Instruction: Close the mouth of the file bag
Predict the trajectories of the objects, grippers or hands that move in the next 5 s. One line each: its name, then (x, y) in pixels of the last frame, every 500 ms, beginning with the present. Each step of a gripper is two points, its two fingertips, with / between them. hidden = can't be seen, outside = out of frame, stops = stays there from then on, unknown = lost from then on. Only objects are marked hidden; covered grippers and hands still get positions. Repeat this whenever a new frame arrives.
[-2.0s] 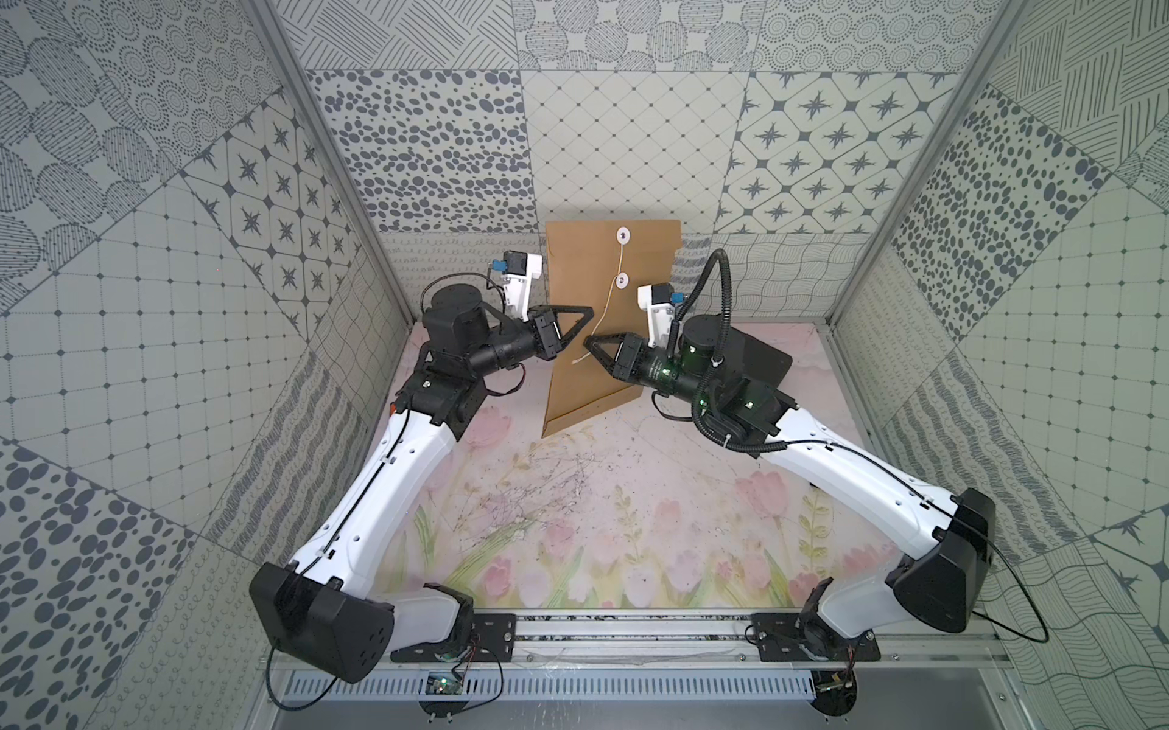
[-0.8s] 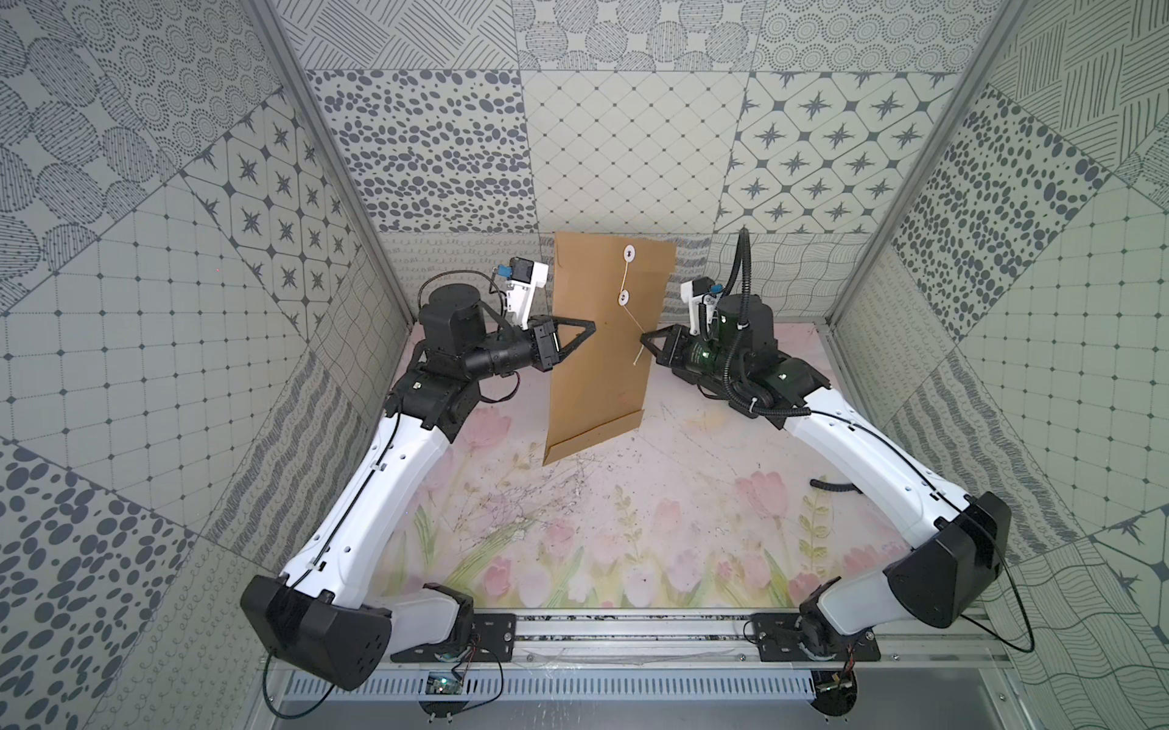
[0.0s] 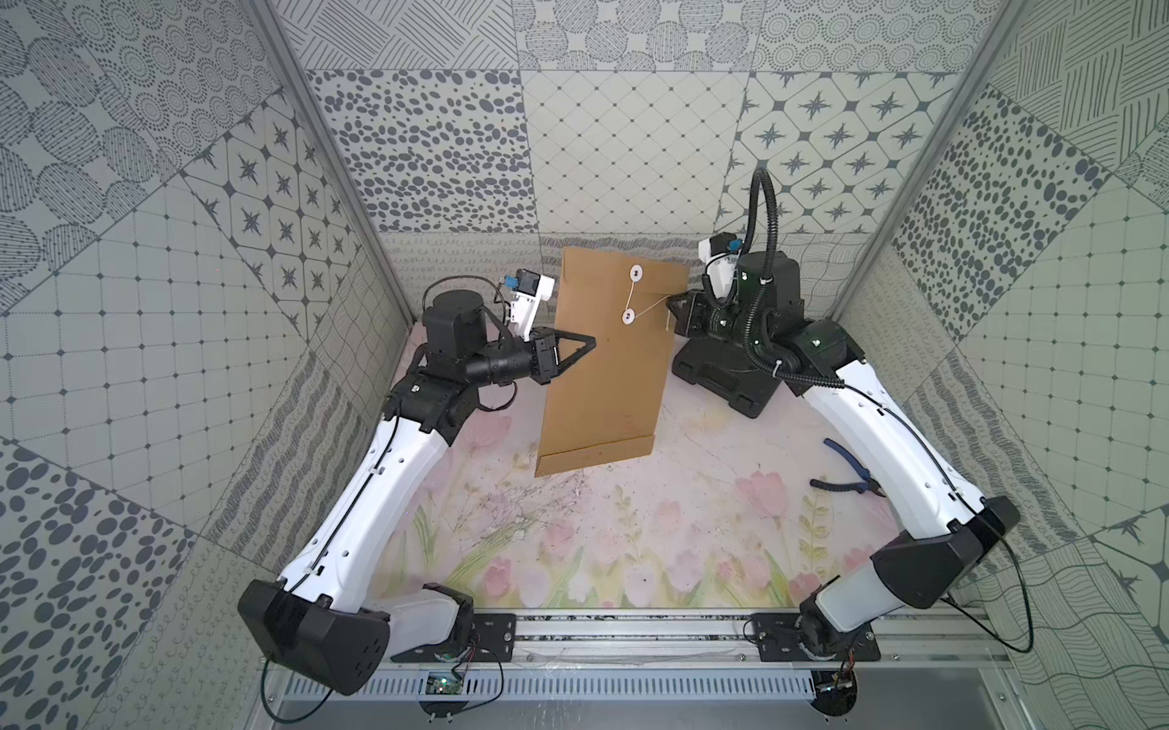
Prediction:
robot's right gripper: (668, 302)/(668, 302) (664, 290)/(664, 290) (641, 312)/(641, 312) (660, 289)/(660, 289) (647, 274)/(647, 274) (623, 262)/(623, 262) (625, 301)/(627, 301) (668, 345)/(689, 339) (660, 327)/(676, 326) (678, 324)/(692, 324) (657, 335)/(667, 334)

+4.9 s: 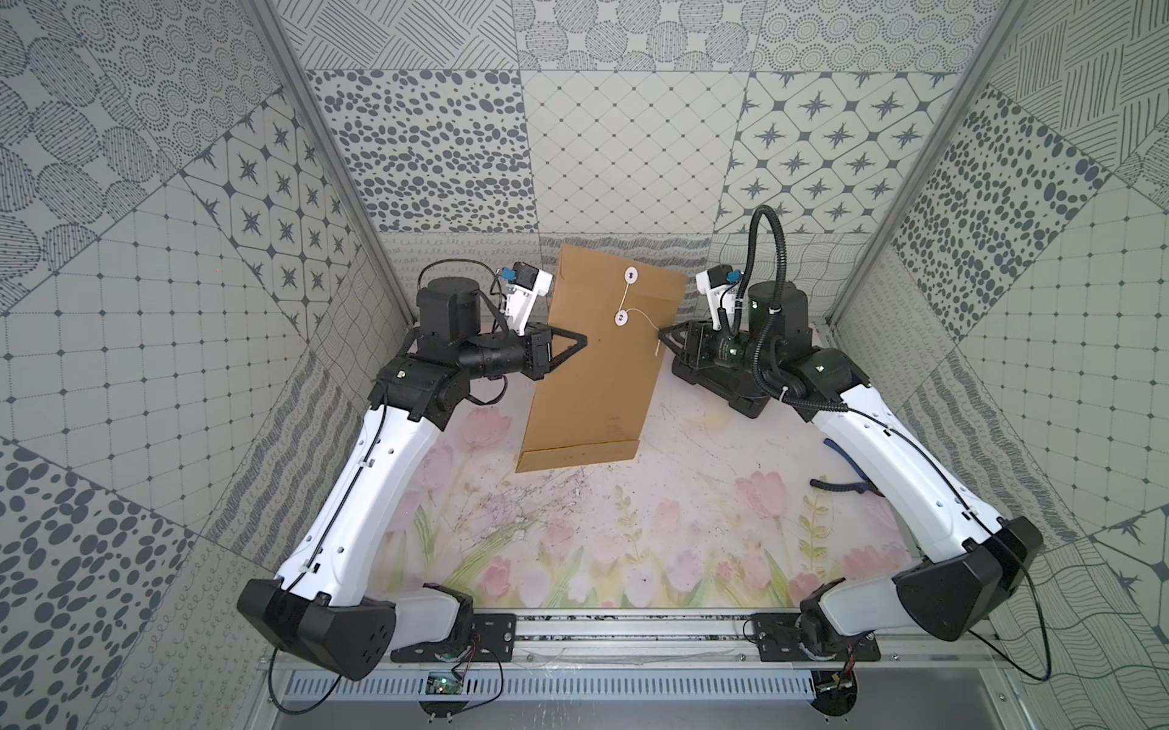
robot's right gripper: (660, 333)/(671, 333) (649, 333)/(659, 332) (646, 334)/(648, 334) (655, 335)/(655, 335) (673, 306)/(673, 306) (620, 283)/(620, 283) (584, 321)/(584, 321) (592, 361)/(592, 361) (615, 367)/(615, 367) (645, 350)/(645, 350) (665, 359)/(678, 358)

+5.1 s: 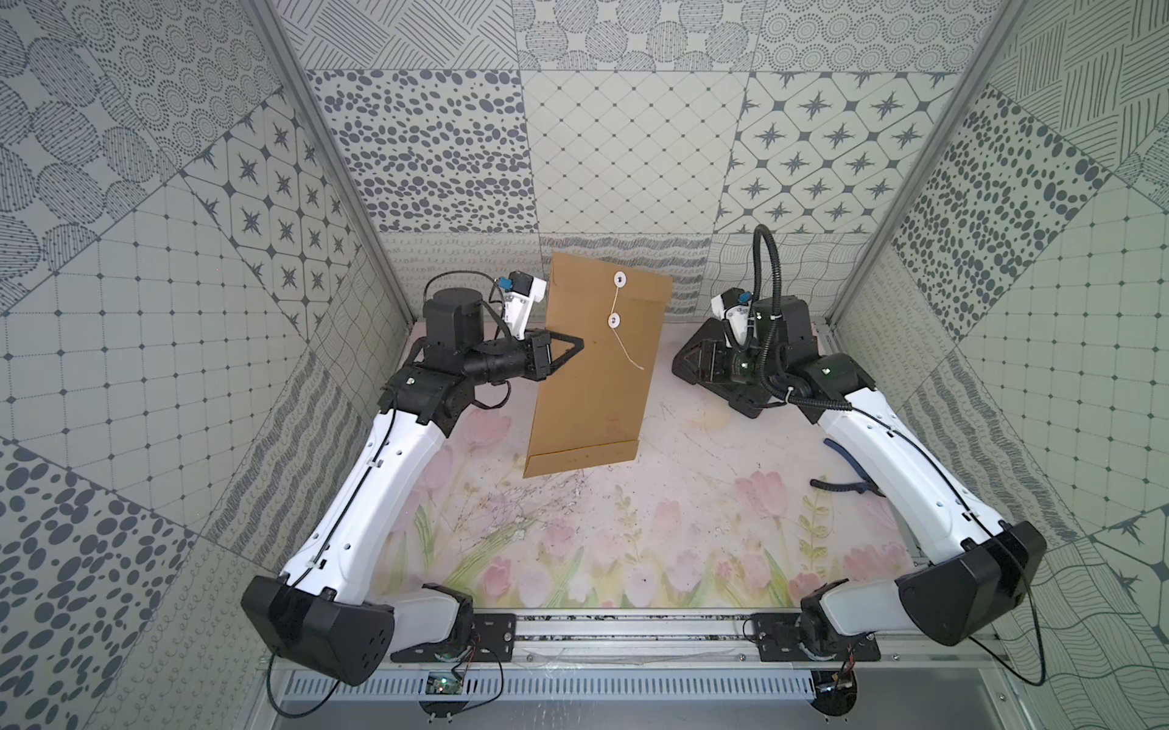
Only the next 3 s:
brown paper file bag: (594, 365) (632, 454) (630, 470) stops
robot's left gripper: (582, 344)/(583, 344) (620, 430)/(621, 429) (580, 434)/(608, 421) (507, 416)/(549, 412) (452, 444)/(496, 442) (447, 433)/(490, 428) unknown
robot's right gripper: (680, 357)/(696, 358) (698, 352)/(722, 357) (697, 354)/(726, 360) (754, 398)/(801, 405) (754, 412)/(798, 417) (758, 413)/(801, 419) unknown

